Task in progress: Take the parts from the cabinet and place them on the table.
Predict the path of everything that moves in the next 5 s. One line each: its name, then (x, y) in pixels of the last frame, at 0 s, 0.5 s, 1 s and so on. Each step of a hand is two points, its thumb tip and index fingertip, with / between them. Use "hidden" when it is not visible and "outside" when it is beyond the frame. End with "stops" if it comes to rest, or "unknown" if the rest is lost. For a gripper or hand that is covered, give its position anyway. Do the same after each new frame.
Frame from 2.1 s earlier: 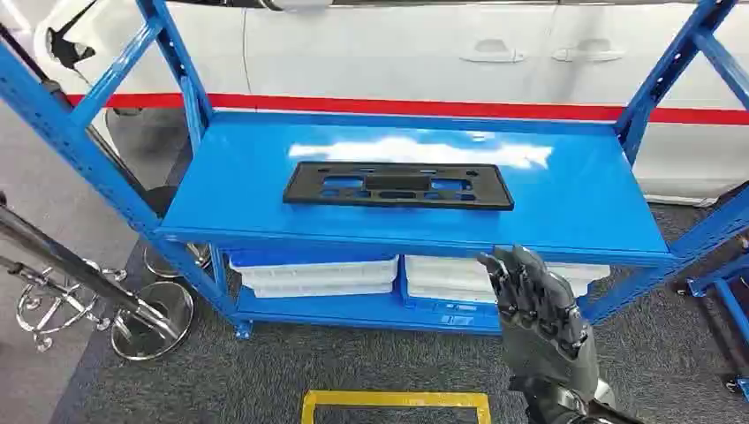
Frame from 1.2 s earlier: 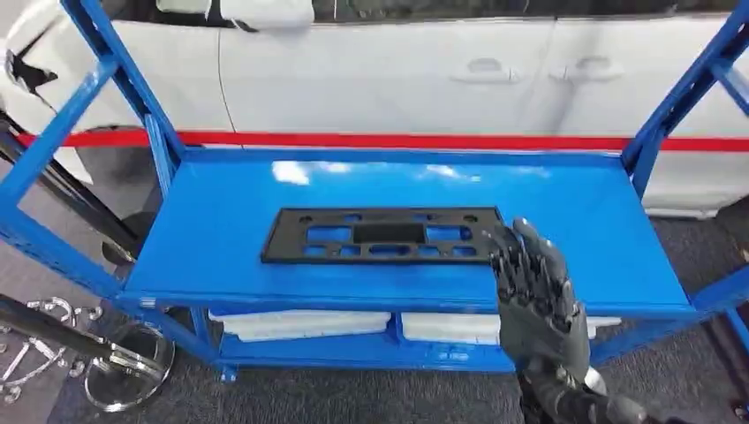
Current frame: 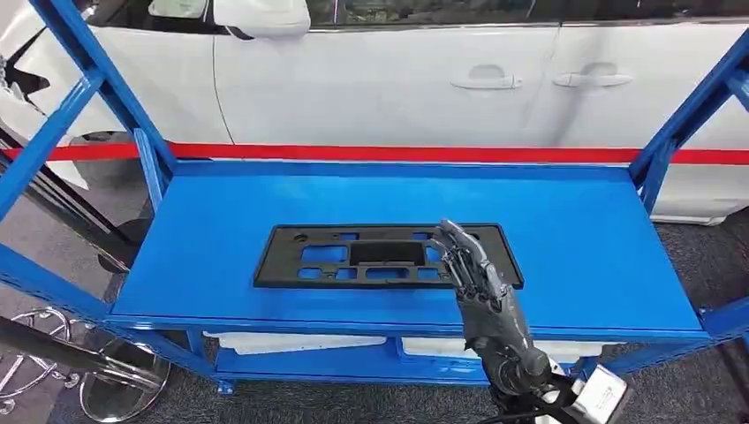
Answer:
black license plate bracket: (389, 255) (404, 261) (387, 266) (390, 266) (397, 265) (405, 264) (401, 262) (396, 261) (390, 259) (395, 258) (403, 256)
robot hand: (465, 264)/(433, 241) (461, 265)/(429, 242) (465, 264)/(433, 240) (444, 274)/(432, 230) (417, 287)/(429, 220) (390, 301)/(427, 209) (378, 309)/(401, 221) (368, 316)/(370, 238) (359, 323)/(339, 254) (362, 313)/(338, 250) (368, 299)/(345, 241)

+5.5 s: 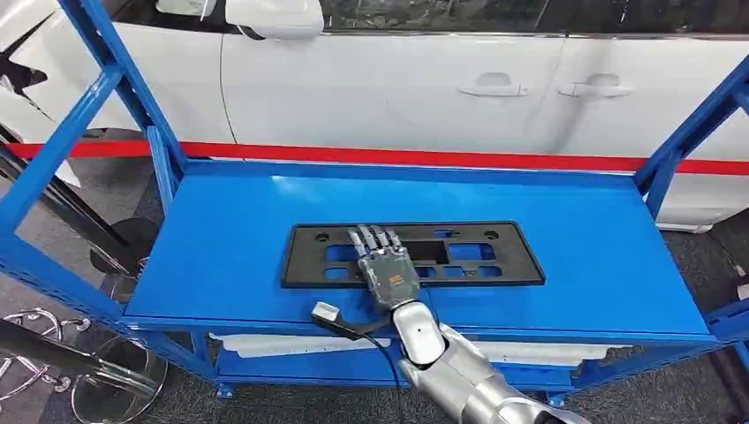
black license plate bracket: (411, 254) (433, 246) (445, 245) (456, 243) (456, 239) (471, 231) (516, 227) (523, 229) (514, 230) (504, 253) (484, 335)
robot hand: (374, 285)/(352, 232) (403, 270)/(391, 241) (413, 268)/(401, 241) (424, 266)/(412, 240) (435, 263)/(423, 237) (457, 254)/(453, 235) (496, 253)/(503, 237) (516, 263)/(520, 242) (516, 268)/(518, 245) (493, 284)/(493, 263) (471, 337)/(477, 314)

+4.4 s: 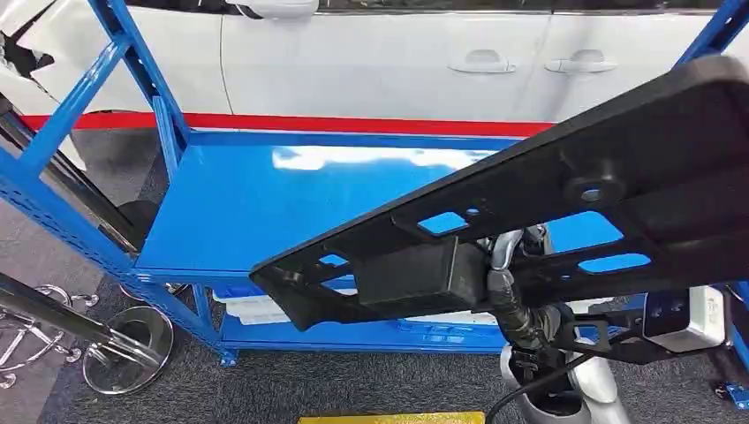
black license plate bracket: (509, 234) (486, 330) (480, 351) (477, 354) (475, 355) (472, 357) (470, 357) (466, 362) (461, 368) (453, 378) (434, 397)
robot hand: (499, 272)/(497, 252) (470, 334)/(477, 309) (474, 349)/(476, 331) (480, 355)/(482, 338) (477, 354)/(478, 338) (475, 354)/(473, 337) (475, 356)/(472, 339) (484, 369)/(480, 353) (487, 379)/(482, 363) (478, 388)/(471, 373) (460, 405)/(453, 390)

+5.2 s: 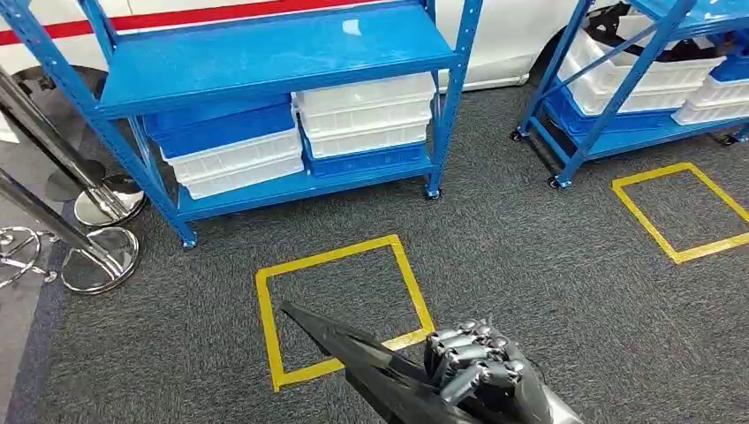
black license plate bracket: (427, 404) (431, 404) (427, 404) (429, 408) (429, 403) (433, 390) (443, 383) (447, 392) (453, 390) stops
robot hand: (453, 412)/(446, 397) (469, 418)/(463, 406) (466, 418)/(459, 406) (468, 420)/(461, 410) (442, 411)/(435, 397) (419, 389)/(412, 372) (432, 380)/(425, 360) (443, 390)/(437, 370) (449, 388)/(447, 367) (455, 387)/(456, 365) (449, 389)/(454, 365)
human hand: outside outside outside outside outside outside outside (668, 213)/(661, 227) (610, 184)/(605, 197) (551, 155)/(550, 168) (492, 129)/(492, 142)

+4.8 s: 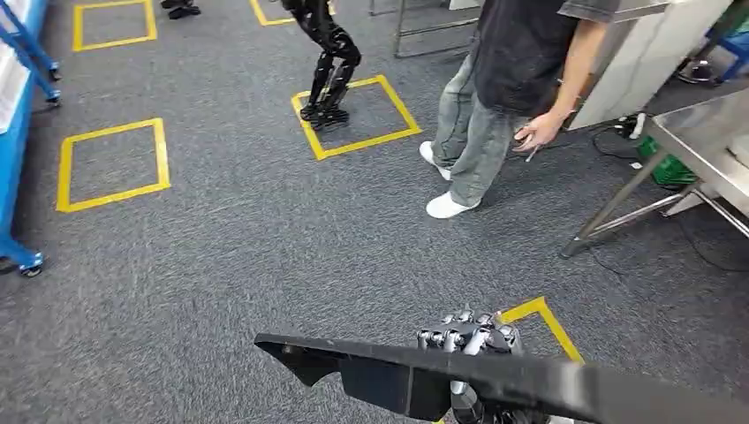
black license plate bracket: (462, 387) (441, 396) (426, 409) (420, 411) (415, 402) (415, 391) (415, 382) (415, 373) (415, 367) stops
robot hand: (459, 387)/(462, 363) (435, 395)/(440, 370) (416, 409)/(420, 383) (411, 414)/(414, 390) (404, 408)/(410, 384) (403, 399)/(410, 376) (400, 391)/(407, 370) (397, 383)/(405, 364) (396, 377)/(404, 359) stops
human hand: (516, 137)/(516, 150) (456, 121)/(458, 134) (403, 116)/(406, 129) (352, 117)/(355, 129) (298, 125)/(304, 137) (231, 144)/(241, 156) (171, 166)/(183, 177) (115, 191)/(129, 201) (74, 217)/(89, 226) (64, 228)/(82, 236) (41, 250)/(59, 259)

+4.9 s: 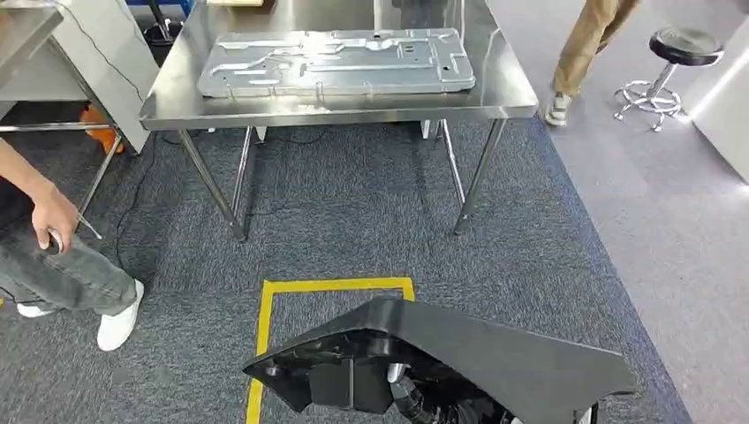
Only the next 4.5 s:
black license plate bracket: (415, 364) (415, 365) (415, 366) (413, 367) (412, 367) (422, 356) (446, 331) (471, 306) (483, 258) (475, 178)
robot hand: (396, 375)/(404, 356) (395, 376)/(404, 358) (395, 378)/(404, 360) (392, 378)/(401, 361) (391, 378)/(401, 360) (401, 366)/(409, 348) (425, 338)/(432, 320) (449, 310)/(456, 292) (465, 263)/(466, 242) (468, 188)/(456, 160)
human hand: (44, 245)/(62, 253) (28, 273)/(45, 281) (12, 301)/(28, 309) (1, 333)/(12, 342) outside outside outside outside outside outside

